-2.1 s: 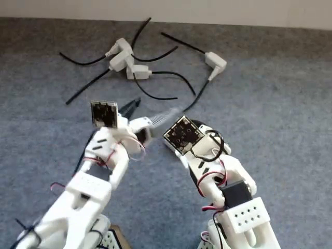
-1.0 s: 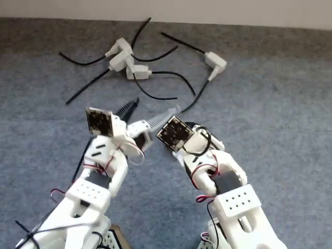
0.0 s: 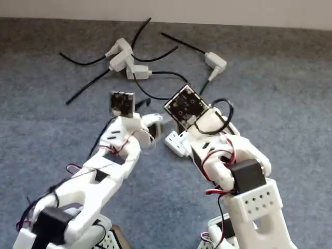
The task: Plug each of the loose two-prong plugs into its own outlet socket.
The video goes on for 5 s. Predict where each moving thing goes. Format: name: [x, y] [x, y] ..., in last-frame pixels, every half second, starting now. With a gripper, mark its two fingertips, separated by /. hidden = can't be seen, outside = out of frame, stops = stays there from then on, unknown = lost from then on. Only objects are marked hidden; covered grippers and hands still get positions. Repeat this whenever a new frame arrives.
left gripper: [149, 100]/[178, 114] [134, 99]/[170, 104] [138, 97]/[175, 107] [143, 95]/[180, 111] [147, 99]/[183, 117] [149, 113]/[181, 129] [134, 108]/[170, 115] [133, 114]/[167, 121] [138, 123]/[170, 131] [168, 144]/[193, 156] [193, 162]/[211, 175]
right gripper: [179, 123]/[189, 117] [187, 126]/[197, 119] [181, 126]/[191, 118] [176, 126]/[185, 118] [176, 127]/[185, 119] [190, 132]/[200, 125] [200, 135]/[210, 128] [218, 149]/[229, 145] [235, 161]/[246, 159] [244, 164]/[254, 163] [251, 167]/[261, 167]

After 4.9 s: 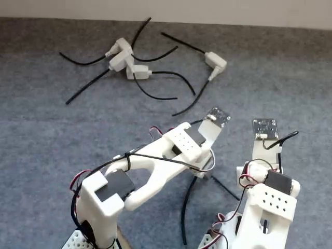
white two-prong plug with black cord: [200, 165] [189, 169] [146, 142] [110, 138] [97, 139] [97, 139] [97, 139] [97, 139] [96, 138] [94, 136] [91, 142]
left gripper: [192, 162]/[212, 176] [184, 166]/[195, 175] [141, 140]/[152, 146] [104, 138]/[116, 142] [90, 140]/[105, 145] [87, 137]/[106, 141] [87, 135]/[107, 139] [89, 136]/[109, 140] [89, 135]/[105, 140] [88, 135]/[100, 139] [86, 140]/[98, 146]
right gripper: [251, 167]/[261, 167] [251, 167]/[261, 167] [248, 167]/[258, 167] [247, 167]/[257, 167] [247, 167]/[257, 167] [247, 167]/[257, 167] [245, 167]/[255, 167] [243, 167]/[253, 167] stops

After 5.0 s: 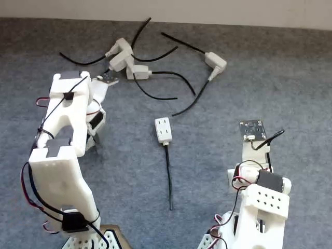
white two-prong plug with black cord: [91, 142] [87, 142] [88, 144] [85, 143] [85, 125] hidden [130, 93] [128, 95] [134, 101] [146, 109] [149, 111]
left gripper: [86, 140]/[98, 146] [82, 137]/[95, 143] [81, 138]/[96, 145] [80, 140]/[91, 146] [82, 123]/[93, 128] [101, 109]/[112, 112] [117, 97]/[131, 99] [121, 95]/[139, 94] [127, 101]/[144, 100] [140, 109]/[152, 109] [144, 113]/[154, 112]
right gripper: [242, 168]/[252, 167] [242, 168]/[252, 167] [242, 168]/[252, 167] [242, 168]/[252, 167] [242, 168]/[252, 167] [242, 167]/[252, 166] [237, 165]/[248, 164] [225, 149]/[235, 146] [196, 133]/[207, 129] [159, 123]/[171, 119] [154, 114]/[165, 110]

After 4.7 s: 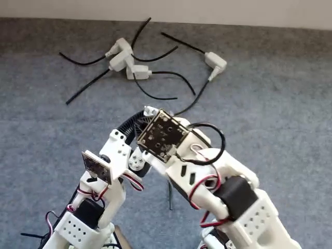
white two-prong plug with black cord: [150, 112] [148, 110] [145, 107] [140, 123] hidden [121, 161] stops
left gripper: [145, 112]/[155, 113] [144, 113]/[154, 112] [144, 114]/[154, 110] [136, 130]/[145, 128] [104, 164]/[113, 165] [108, 166]/[121, 171] [105, 162]/[122, 170] [100, 154]/[121, 160] [100, 151]/[122, 155] [104, 154]/[124, 158] [107, 156]/[127, 161]
right gripper: [145, 119]/[157, 115] [161, 111]/[170, 106] [177, 103]/[183, 96] [205, 106]/[214, 103] [211, 125]/[227, 123] [208, 134]/[224, 134] [206, 134]/[222, 134] stops

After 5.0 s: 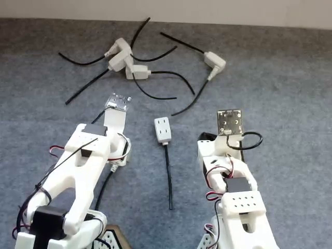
white two-prong plug with black cord: [118, 161] [118, 161] [118, 161] [118, 161] [117, 161] [125, 152] [139, 135] [154, 119] [156, 115] [159, 111] [160, 110]
left gripper: [107, 156]/[127, 161] [108, 154]/[127, 159] [109, 152]/[128, 157] [110, 155]/[127, 158] [111, 158]/[125, 161] [119, 150]/[132, 153] [133, 135]/[146, 138] [147, 120]/[160, 123] [151, 115]/[162, 118] [154, 110]/[164, 114] [155, 108]/[165, 112]
right gripper: [205, 134]/[220, 135] [205, 134]/[220, 135] [205, 134]/[220, 135] [205, 134]/[220, 135] [205, 134]/[220, 135] [205, 134]/[220, 135] [205, 134]/[220, 135] [205, 134]/[220, 135] [179, 129]/[193, 125] [153, 124]/[166, 115] [151, 112]/[159, 109]

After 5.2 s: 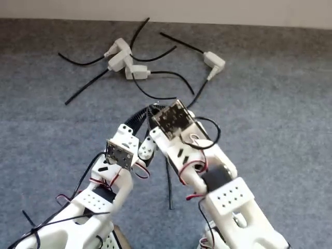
white two-prong plug with black cord: [156, 109] [158, 109] [155, 106] [149, 106] hidden hidden hidden hidden hidden hidden hidden
left gripper: [151, 107]/[162, 110] [154, 106]/[166, 110] [150, 103]/[162, 107] [143, 106]/[156, 108] [144, 113]/[157, 113] [149, 119]/[162, 118] [155, 125]/[166, 123] [155, 127]/[167, 125] [156, 126]/[167, 124] stops
right gripper: [149, 106]/[156, 105] [186, 92]/[194, 92] [219, 97]/[229, 97] [233, 127]/[243, 128] [234, 142]/[244, 144] stops

